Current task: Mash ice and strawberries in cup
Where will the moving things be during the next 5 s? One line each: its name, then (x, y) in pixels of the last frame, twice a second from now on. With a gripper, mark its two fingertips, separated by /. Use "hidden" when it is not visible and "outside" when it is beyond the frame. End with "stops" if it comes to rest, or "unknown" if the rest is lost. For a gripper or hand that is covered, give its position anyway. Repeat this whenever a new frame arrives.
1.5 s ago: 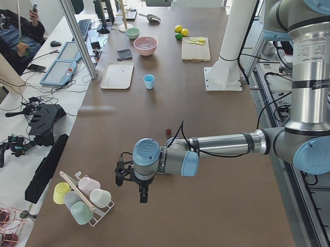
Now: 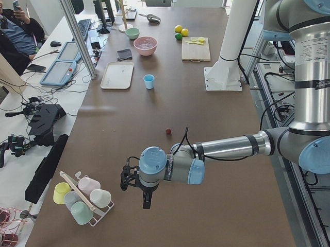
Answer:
robot's right gripper: (163, 5)/(162, 2) (155, 18)/(154, 14) (151, 31)/(150, 27) (149, 38)/(149, 32) (145, 43)/(144, 38) (145, 48)/(143, 44) (145, 48)/(143, 44) (145, 48)/(143, 45) (145, 48)/(143, 46) (145, 48)/(143, 47) (143, 47)/(142, 45)

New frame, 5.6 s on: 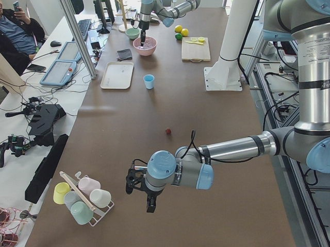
clear ice cube: (142, 47) (145, 57) (148, 66) (150, 72) hidden hidden hidden hidden hidden hidden hidden
robot's right gripper: (143, 51)/(143, 50) (149, 66)/(149, 64) (151, 72)/(152, 71) (149, 73)/(150, 71) (150, 74)/(150, 72) (150, 73)/(150, 68) (145, 60)/(145, 55) (143, 45)/(141, 41) (145, 48)/(143, 43) (147, 50)/(146, 46) (148, 50)/(147, 46)

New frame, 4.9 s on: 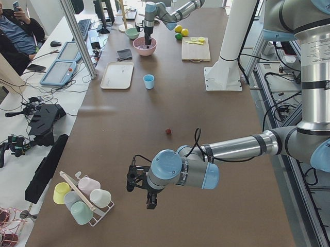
clear ice cube: (147, 47) (147, 47) (147, 47) (146, 46) (145, 48) (148, 62) (150, 71) hidden hidden hidden hidden
robot's right gripper: (148, 50)/(147, 46) (148, 51)/(147, 48) (148, 51)/(147, 49) (147, 48)/(146, 47) (146, 49)/(146, 48) (150, 67)/(150, 65) (150, 76)/(151, 74) (150, 77)/(150, 75) (149, 76)/(149, 73) (145, 63)/(145, 58) (138, 46)/(137, 42)

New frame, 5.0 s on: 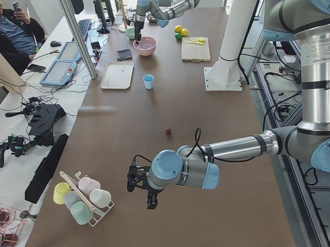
clear ice cube: (140, 47) (140, 47) (140, 47) (140, 47) (139, 46) (138, 44) (141, 53) (144, 63) (148, 73) hidden hidden
robot's left gripper: (149, 202)/(151, 181) (149, 202)/(151, 180) (148, 201)/(150, 180) (148, 200)/(150, 179) (148, 200)/(150, 179) (148, 200)/(150, 179) (148, 200)/(150, 178) (147, 199)/(149, 177) (146, 199)/(148, 177) (146, 199)/(148, 177) (144, 195)/(147, 174)
robot's right gripper: (138, 46)/(136, 42) (137, 47)/(136, 43) (139, 48)/(138, 44) (141, 49)/(140, 46) (141, 49)/(140, 48) (140, 46)/(139, 45) (141, 51)/(141, 49) (147, 68)/(147, 67) (149, 76)/(149, 75) (149, 77)/(150, 75) (150, 72)/(150, 67)

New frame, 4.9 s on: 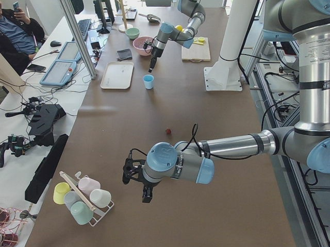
red strawberry: (168, 131) hidden hidden hidden hidden (168, 131) (168, 131) (168, 131) (167, 128) (165, 123) (162, 115)
robot's left gripper: (145, 196)/(147, 175) (145, 179)/(147, 161) (148, 155)/(149, 139) (151, 144)/(151, 129) (149, 142)/(149, 128) (155, 136)/(153, 123) (163, 131)/(163, 119) (165, 133)/(166, 123) (166, 133)/(166, 128) (166, 131)/(166, 128) (159, 117)/(159, 114)
robot's right gripper: (149, 74)/(150, 70) (152, 55)/(152, 51) (154, 34)/(153, 30) (159, 16)/(156, 13) (164, 9)/(161, 6) stops

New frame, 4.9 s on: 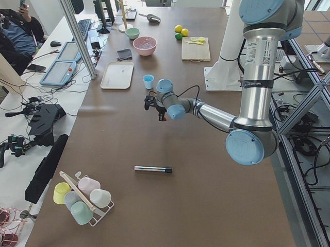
red strawberry: (164, 119) (153, 94) (152, 83) (152, 76) hidden hidden hidden hidden hidden hidden hidden
robot's left gripper: (162, 123)/(162, 119) (149, 93)/(149, 89) (149, 82)/(149, 79) (149, 77)/(148, 74) (146, 77)/(146, 74) (146, 79)/(146, 71) (147, 94)/(146, 84) (144, 130)/(146, 118) (143, 164)/(146, 150) (144, 175)/(146, 160) (142, 174)/(144, 160)

